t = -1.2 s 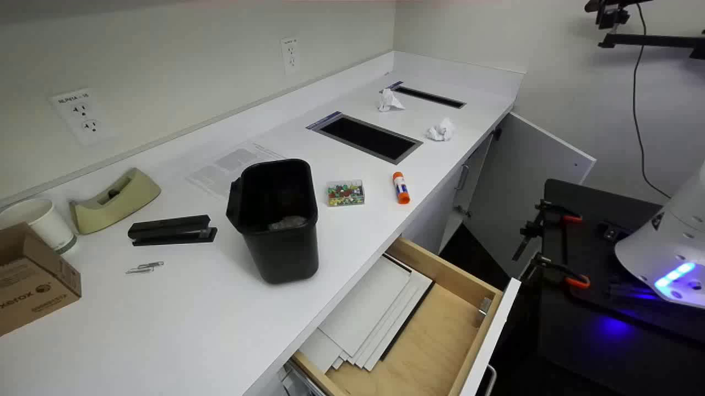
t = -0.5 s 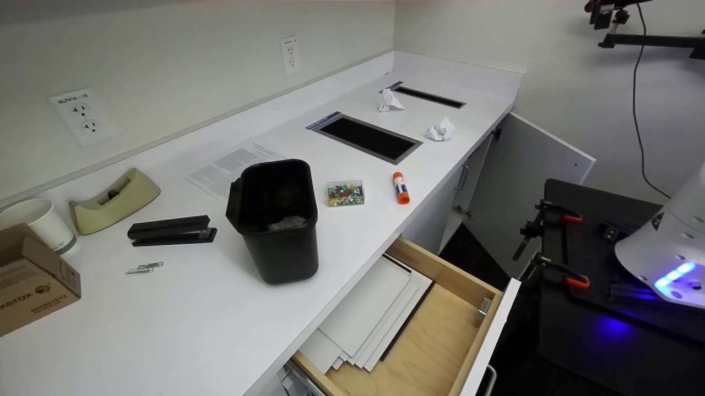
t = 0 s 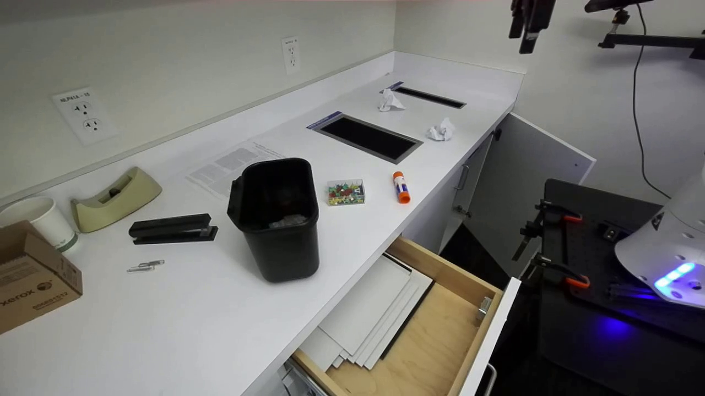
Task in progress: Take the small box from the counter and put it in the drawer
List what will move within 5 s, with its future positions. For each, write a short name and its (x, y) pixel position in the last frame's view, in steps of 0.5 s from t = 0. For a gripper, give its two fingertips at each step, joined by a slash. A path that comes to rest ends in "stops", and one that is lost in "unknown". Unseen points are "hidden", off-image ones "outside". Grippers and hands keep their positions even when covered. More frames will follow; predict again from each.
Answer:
gripper: (512, 38)/(523, 52) (469, 62)/(475, 76) (455, 62)/(460, 76) (392, 106)/(395, 123) (367, 147)/(370, 165) (360, 159)/(362, 180) (351, 169)/(354, 190) (344, 175)/(347, 196) (340, 178)/(343, 199) (340, 180)/(342, 201) (342, 187)/(344, 203)

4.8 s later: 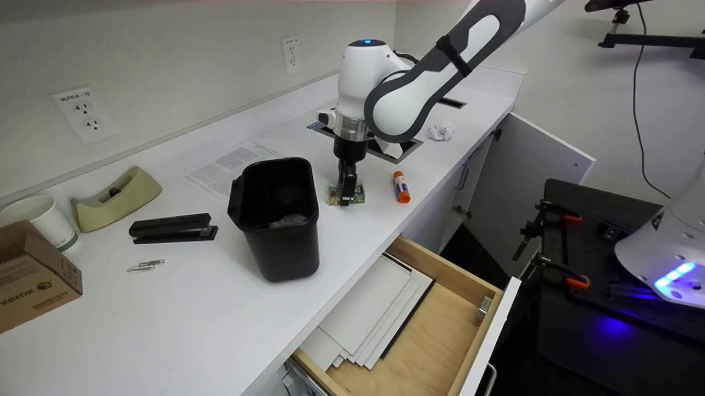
small clear box of colorful pins: (346, 194) (346, 195) (352, 192) (372, 205) (391, 218) (404, 250) (414, 295) (415, 315) (412, 318) (409, 321) (405, 326)
gripper: (342, 184)/(344, 203) (342, 187)/(345, 203) (344, 185)/(351, 201) (373, 186)/(388, 201) (377, 196)/(393, 211) (403, 251)/(429, 270) (401, 289)/(432, 310) (403, 313)/(433, 334) (400, 317)/(430, 338) (398, 314)/(427, 332) (382, 316)/(410, 333)

